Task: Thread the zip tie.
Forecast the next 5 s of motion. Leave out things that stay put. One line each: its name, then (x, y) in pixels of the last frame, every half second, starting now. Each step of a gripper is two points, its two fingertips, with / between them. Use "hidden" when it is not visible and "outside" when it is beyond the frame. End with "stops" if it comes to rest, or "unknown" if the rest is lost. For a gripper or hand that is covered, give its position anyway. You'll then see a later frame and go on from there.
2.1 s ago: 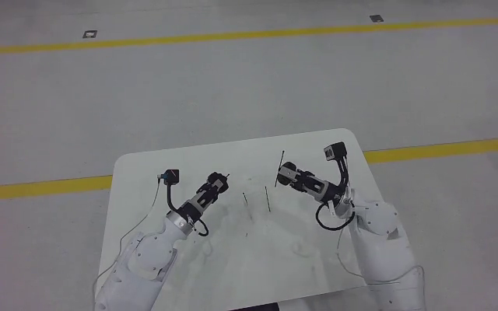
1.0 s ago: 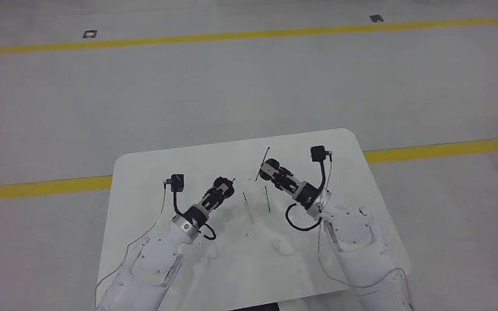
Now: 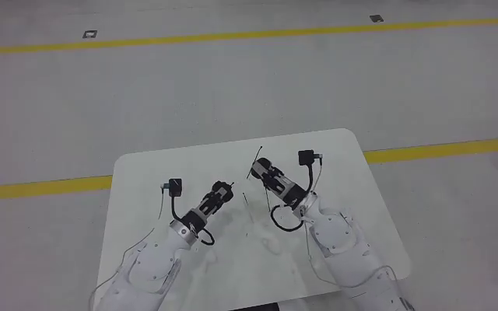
black zip tie: (254, 162) (251, 163) (248, 164) (241, 166) (238, 167) (239, 168) (239, 166) (237, 168) stops
robot's right gripper: (253, 163)/(254, 163) (248, 165)/(248, 165) (248, 165)/(248, 165) (246, 164)/(246, 164) (239, 170)/(239, 170) (239, 170)/(239, 170) (239, 167)/(239, 166) (237, 168)/(237, 168) stops

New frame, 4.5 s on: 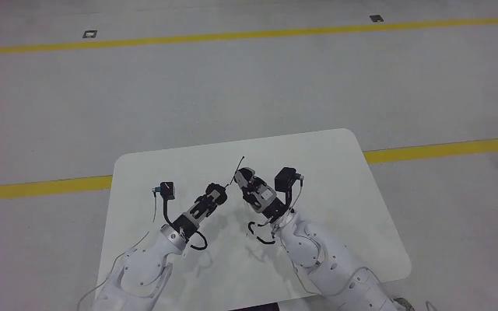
black zip tie: (237, 170) (235, 171) (234, 171) (234, 171) (234, 171) (233, 173) (231, 175) (231, 175) (230, 176) stops
robot's right gripper: (236, 171)/(237, 171) (236, 170)/(236, 170) (234, 171)/(234, 171) (234, 171)/(234, 171) (234, 171)/(235, 171) (233, 172)/(234, 172) (231, 175)/(232, 174) (232, 174)/(232, 174) (230, 175)/(231, 175) stops

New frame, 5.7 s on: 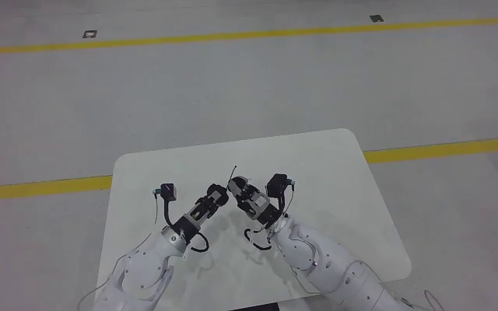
black zip tie: (229, 180) (231, 180) (232, 181) (235, 177) (239, 173) (235, 165) (230, 162) (230, 164) stops
black zip tie: (217, 195) (217, 195) (217, 195) (221, 193) (226, 190) (224, 183) (220, 180) (222, 183) stops
robot's left gripper: (224, 186)/(224, 185) (223, 186)/(223, 186) (223, 185)/(223, 185) (229, 182)/(228, 182) (231, 181)/(231, 180) (228, 175)/(228, 175) (224, 172)/(224, 172) (225, 174)/(225, 174) stops
robot's right gripper: (230, 180)/(230, 180) (232, 179)/(232, 179) (228, 191)/(250, 172) (252, 191)/(280, 170) (254, 189)/(285, 168) (252, 199)/(289, 168) (247, 198)/(287, 166) (237, 192)/(278, 159) (234, 186)/(262, 163) (232, 185)/(257, 164) (232, 183)/(252, 166)

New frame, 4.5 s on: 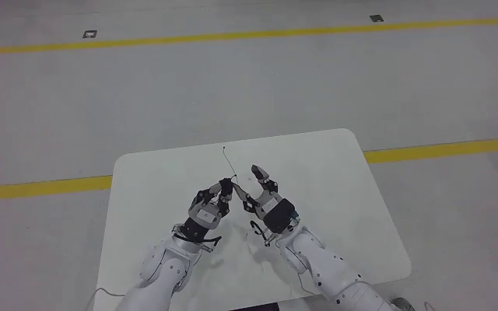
black zip tie: (232, 166) (230, 168) (230, 170) (230, 172) (229, 173) (228, 175) (229, 174) (233, 175) (236, 179) (233, 181) (232, 183)
robot's right gripper: (232, 185)/(257, 164) (232, 183)/(252, 166) (231, 183)/(247, 170) (235, 181)/(241, 175) (236, 180)/(238, 178) (236, 181)/(237, 180) (236, 181)/(237, 181) (237, 182)/(238, 182) (236, 184)/(236, 184) (232, 186)/(233, 186) (232, 186)/(232, 186)

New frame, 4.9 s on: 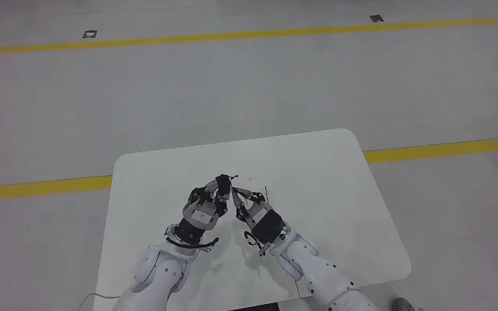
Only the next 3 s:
black zip tie: (232, 183) (231, 183) (234, 182) (243, 176) (242, 176) (242, 180) (241, 183)
robot's left gripper: (224, 172)/(224, 172) (223, 171)/(223, 170) (223, 170)/(223, 169) (221, 169)/(221, 168) (221, 169)/(220, 169) (213, 169)/(212, 169) (215, 176)/(215, 176)
robot's right gripper: (232, 187)/(232, 186) (232, 186)/(232, 186) (233, 185)/(233, 185) (247, 193)/(275, 173) (260, 199)/(300, 173) (264, 200)/(304, 173) (296, 201)/(338, 179)

